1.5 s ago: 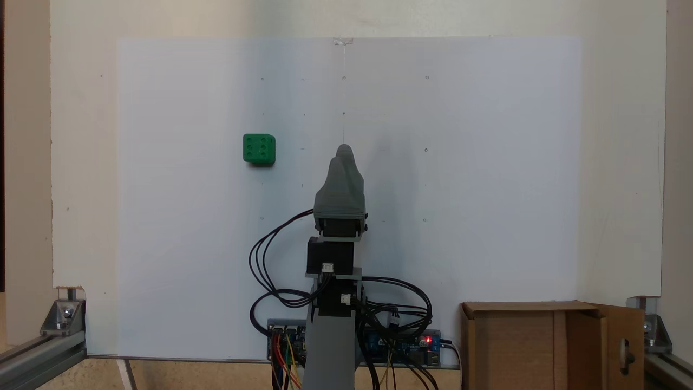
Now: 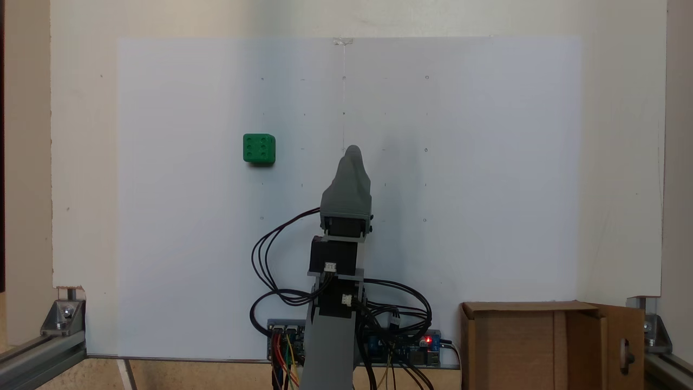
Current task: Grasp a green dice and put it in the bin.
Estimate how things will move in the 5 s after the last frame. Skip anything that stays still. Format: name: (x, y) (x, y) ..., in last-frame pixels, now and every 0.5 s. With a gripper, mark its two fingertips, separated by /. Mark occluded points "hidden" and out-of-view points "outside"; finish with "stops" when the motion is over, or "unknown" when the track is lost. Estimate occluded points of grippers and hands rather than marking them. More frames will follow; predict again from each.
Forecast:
gripper: (348, 151)/(349, 155) (352, 89)/(351, 117) (355, 59)/(348, 105) (326, 144)/(319, 191) (274, 153)/(274, 200) (237, 142)/(238, 188) (257, 131)/(253, 177) (257, 121)/(252, 165) (256, 116)/(251, 159) (260, 120)/(255, 163) (267, 127)/(262, 168)

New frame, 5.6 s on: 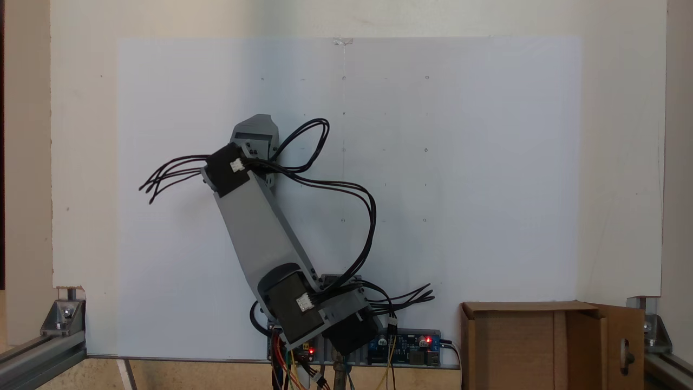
green dice: hidden hidden hidden hidden hidden hidden hidden hidden (502, 260) (522, 338) (522, 349)
gripper: (266, 129)/(262, 168) (267, 133)/(263, 170) (265, 136)/(262, 167) (265, 144)/(262, 164) (266, 125)/(262, 146) (269, 134)/(263, 157) (270, 136)/(264, 160) (412, 145)/(396, 164) (520, 268)/(495, 274) (544, 340)/(518, 340) (567, 351)/(522, 350)

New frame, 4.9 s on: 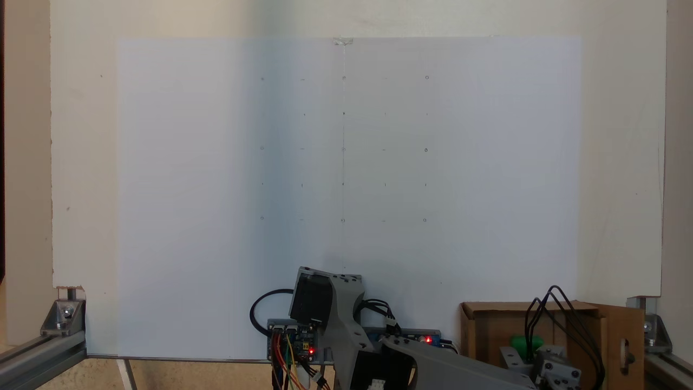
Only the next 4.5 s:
green dice: (526, 350) (507, 347) stops
gripper: (554, 351)/(523, 350) (604, 361)/(546, 357) (638, 297)/(571, 300) (500, 99)/(462, 140) (328, 62)/(325, 114) (331, 82)/(329, 125) (343, 89)/(338, 121) (345, 125)/(342, 150) (343, 151)/(342, 170) (341, 150)/(342, 166)

